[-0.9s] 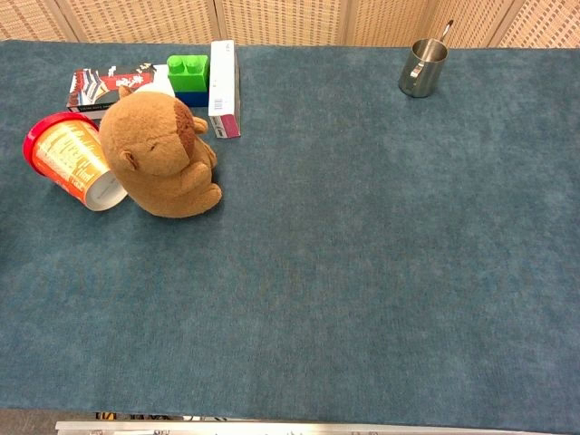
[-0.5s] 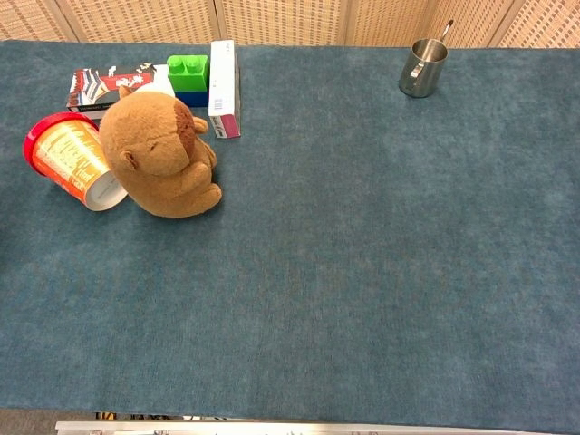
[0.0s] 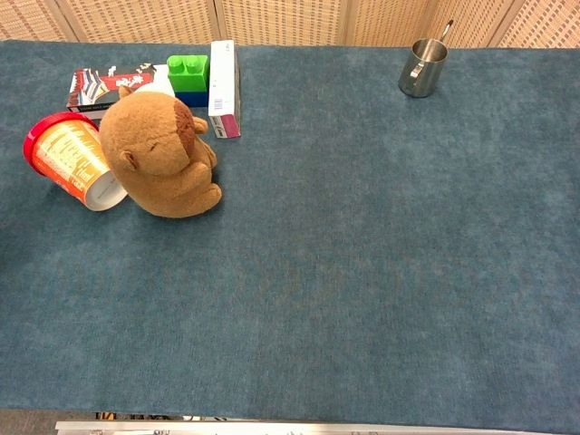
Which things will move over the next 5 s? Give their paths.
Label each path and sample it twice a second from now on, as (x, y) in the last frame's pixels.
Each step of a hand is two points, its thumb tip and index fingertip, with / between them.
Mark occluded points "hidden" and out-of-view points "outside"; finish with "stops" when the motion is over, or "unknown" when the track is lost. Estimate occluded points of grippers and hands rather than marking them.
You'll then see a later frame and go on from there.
white five-fingered robot hand: outside outside (129, 122)/(156, 59) (167, 133)/(189, 70) (176, 152)/(195, 89) (190, 131)/(209, 65) (200, 146)/(220, 79) (205, 146)/(220, 83) (193, 144)/(208, 80) (195, 134)/(208, 71) (190, 137)/(204, 73)

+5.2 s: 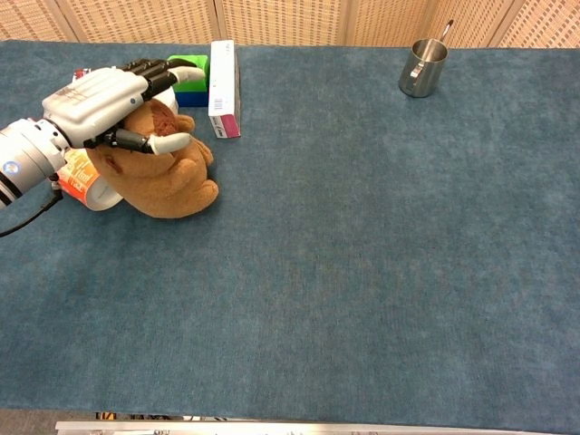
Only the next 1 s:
white five-fingered robot hand: (188, 139)/(203, 73) (174, 125)/(189, 59) (79, 98)/(72, 19)

